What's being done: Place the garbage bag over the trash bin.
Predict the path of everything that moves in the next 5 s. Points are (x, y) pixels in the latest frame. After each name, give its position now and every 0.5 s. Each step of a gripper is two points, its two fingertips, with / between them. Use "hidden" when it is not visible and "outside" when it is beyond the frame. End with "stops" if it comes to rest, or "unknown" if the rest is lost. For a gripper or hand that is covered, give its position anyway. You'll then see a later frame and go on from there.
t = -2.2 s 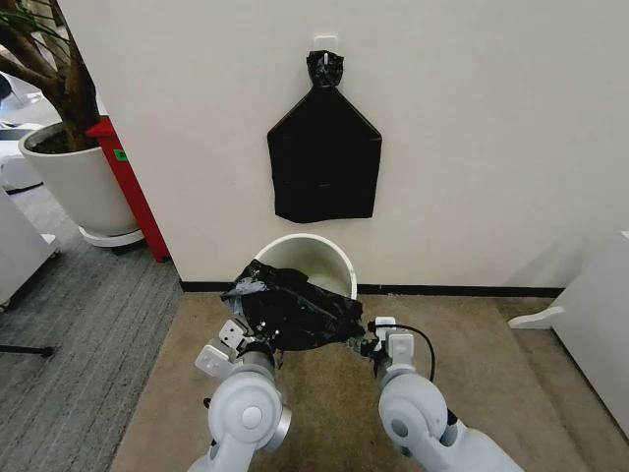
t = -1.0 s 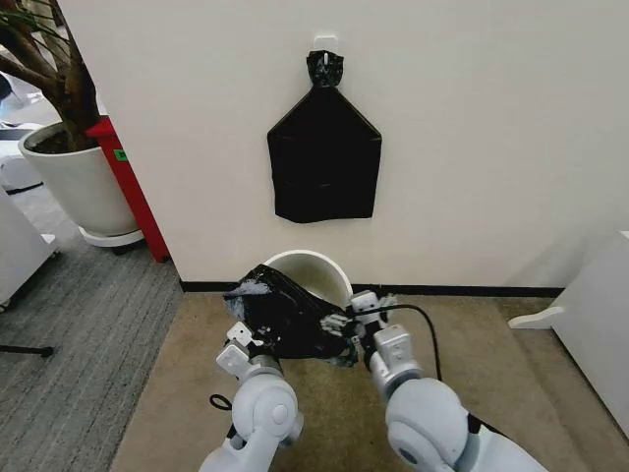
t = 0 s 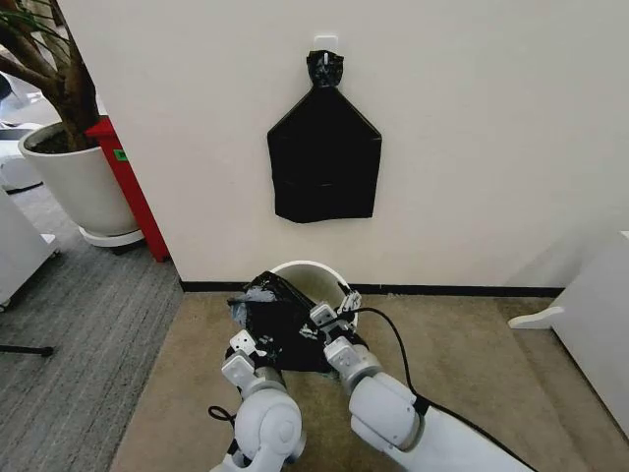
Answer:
black garbage bag: (292, 324) (294, 330) (300, 331) (302, 333) (300, 328) (301, 326) (305, 328) (308, 330) (313, 334) (313, 341) (311, 356)
white round trash bin: (303, 314) (300, 322) (302, 326) hidden hidden hidden hidden hidden hidden hidden (319, 355)
robot's left gripper: (259, 334)/(259, 334) (256, 341)/(256, 341) (254, 346)/(254, 346) (250, 348)/(250, 348) (244, 336)/(244, 336) (243, 336)/(243, 336) (245, 335)/(245, 335) (259, 338)/(260, 337) (262, 342)/(262, 342) (263, 346)/(263, 346) (267, 353)/(267, 353)
robot's right gripper: (333, 287)/(301, 311) (347, 263)/(315, 284) (357, 248)/(324, 268) (371, 245)/(339, 263) (371, 254)/(338, 273) (377, 261)/(343, 280) (353, 259)/(320, 287) (302, 254)/(286, 292) (295, 263)/(287, 301) (281, 246)/(272, 284) (279, 233)/(273, 270)

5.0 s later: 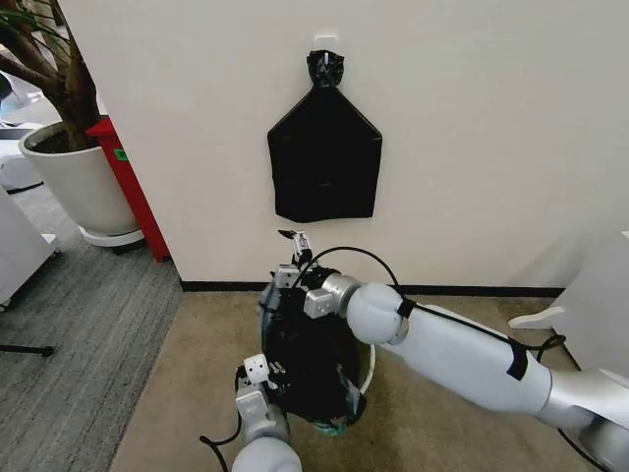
black garbage bag: (311, 356) (313, 360) (309, 351) (300, 327) (296, 320) (297, 324) (300, 329) (302, 333) (307, 323) (312, 311) (312, 303)
white round trash bin: (319, 355) (320, 358) (313, 349) hidden hidden hidden hidden (306, 335) (308, 326) (311, 314) (310, 307)
robot's left gripper: (267, 353)/(267, 353) (264, 351)/(264, 351) (260, 349)/(260, 349) (255, 330)/(255, 330) (255, 328)/(255, 327) (253, 331)/(254, 331) (252, 332)/(253, 332) (254, 340)/(255, 339) (277, 323)/(277, 323) (270, 323)/(270, 322) (265, 317)/(265, 317)
robot's right gripper: (279, 233)/(273, 270) (292, 239)/(285, 273) (287, 195)/(269, 234) (315, 257)/(284, 284) (327, 270)/(301, 295) (324, 274)/(310, 288) (323, 277)/(323, 277) (333, 267)/(332, 267) (366, 280)/(366, 280) (366, 272)/(366, 272) (370, 273)/(370, 273)

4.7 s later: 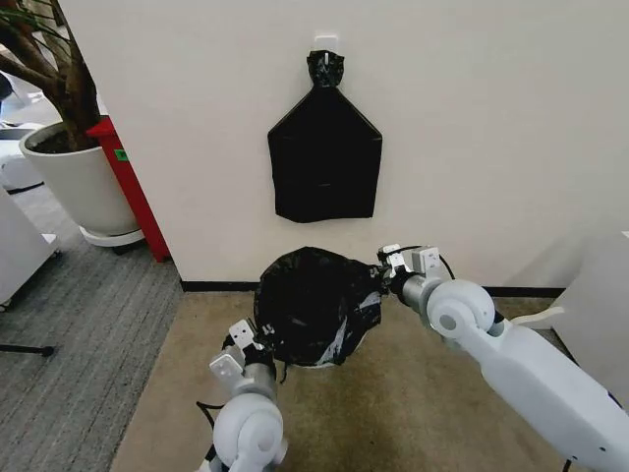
black garbage bag: (314, 306) (310, 301) (306, 297) (303, 293) (299, 290) (296, 290) (295, 291) (294, 296) (296, 297) (293, 295) (289, 292)
white round trash bin: (313, 310) (308, 304) (304, 299) (300, 294) (296, 290) (293, 292) (292, 294) (291, 293) hidden hidden hidden
robot's left gripper: (266, 319)/(266, 319) (261, 314)/(261, 314) (255, 310)/(255, 310) (258, 310)/(258, 310) (255, 307)/(255, 307) (251, 313)/(251, 313) (249, 313)/(249, 313) (246, 308)/(246, 308) (256, 306)/(256, 306) (262, 310)/(262, 310) (249, 308)/(249, 308)
robot's right gripper: (364, 266)/(364, 266) (373, 279)/(373, 279) (368, 297)/(368, 297) (370, 297)/(359, 299) (379, 307)/(352, 313) (392, 286)/(359, 292) (388, 295)/(355, 297) (382, 328)/(350, 330) (379, 349)/(349, 353) (377, 340)/(348, 342) (366, 334)/(340, 324)

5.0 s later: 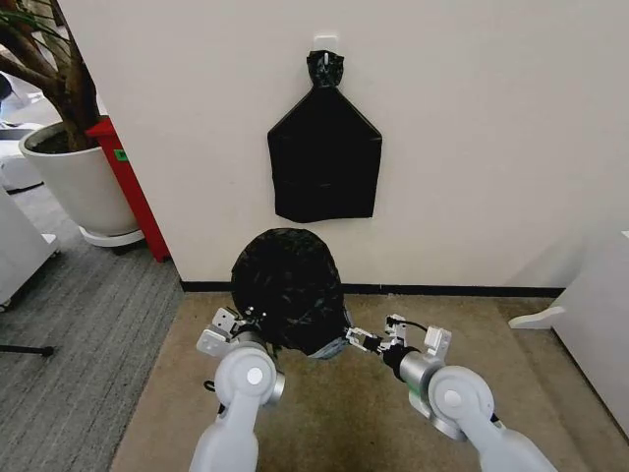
black garbage bag: (289, 292) (286, 291) (284, 290) (282, 285) (280, 283) (283, 286) (286, 286) (286, 292) (293, 324) (307, 336) (318, 335)
robot's left gripper: (249, 308)/(249, 308) (244, 306)/(244, 306) (247, 311)/(247, 311) (249, 312)/(249, 312) (243, 307)/(243, 307) (247, 313)/(247, 313) (250, 311)/(250, 311) (250, 313)/(250, 313) (250, 334)/(250, 334) (258, 302)/(259, 302) (289, 297)/(289, 297)
robot's right gripper: (366, 334)/(340, 324) (348, 341)/(327, 331) (349, 318)/(329, 307) (367, 331)/(342, 324) (379, 340)/(355, 332) (376, 317)/(352, 309) (372, 331)/(347, 323) (380, 335)/(356, 327) (383, 251)/(351, 264) (355, 244)/(336, 277) (357, 229)/(345, 264)

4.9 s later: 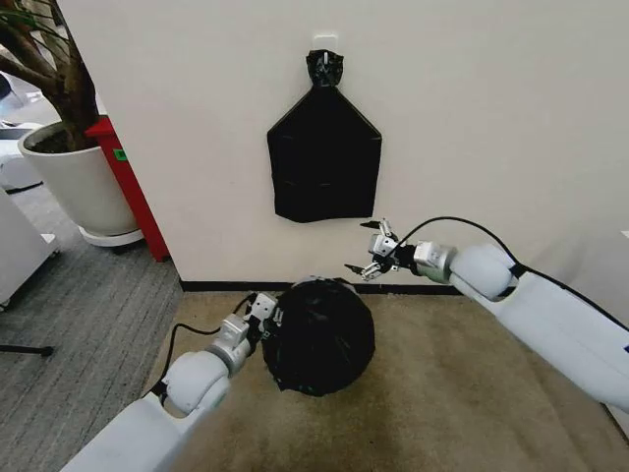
black garbage bag: (318, 336) (318, 327) (320, 328) (330, 337) (336, 355) (342, 357) (341, 353) (337, 331) (334, 332) (339, 312) (326, 307)
robot's left gripper: (285, 296)/(285, 296) (291, 287)/(291, 288) (293, 288)/(293, 288) (300, 299)/(300, 299) (303, 317)/(304, 318) (310, 313)/(310, 313) (308, 315)/(309, 315) (301, 300)/(301, 300) (297, 306)/(297, 306) (294, 303)/(294, 303) (281, 298)/(281, 298)
robot's right gripper: (359, 227)/(347, 262) (359, 244)/(347, 278) (356, 249)/(346, 282) (345, 242)/(335, 273) (342, 246)/(332, 276) (335, 254)/(325, 284) (334, 254)/(325, 284) (341, 240)/(330, 271) (346, 228)/(329, 255) (365, 209)/(334, 219) (345, 290)/(331, 291)

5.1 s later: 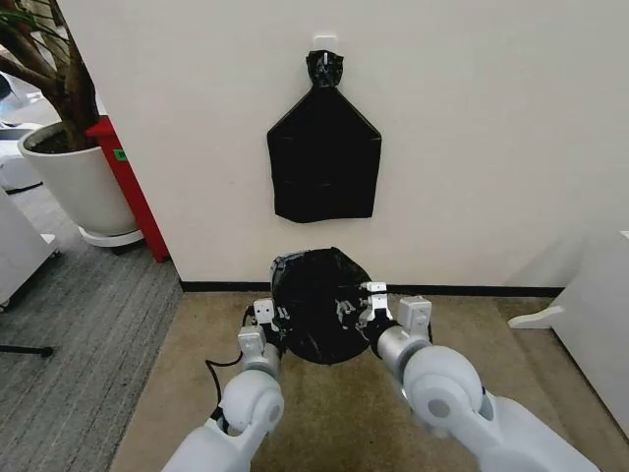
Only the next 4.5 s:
black garbage bag: (323, 306) (336, 311) (350, 312) (350, 316) (348, 314) (346, 314) (347, 315) (344, 314) (340, 312) (331, 309)
robot's left gripper: (279, 297)/(279, 297) (292, 299)/(292, 299) (301, 299)/(301, 299) (300, 300)/(300, 300) (297, 294)/(297, 294) (299, 303)/(299, 303) (297, 298)/(297, 298) (297, 300)/(297, 300) (292, 298)/(293, 298) (282, 296)/(283, 296)
robot's right gripper: (344, 294)/(334, 294) (340, 292)/(340, 292) (342, 289)/(342, 289) (341, 287)/(341, 287) (350, 308)/(350, 308) (345, 284)/(345, 284) (318, 303)/(318, 303) (342, 295)/(342, 295) (333, 288)/(326, 288) (335, 291)/(310, 293)

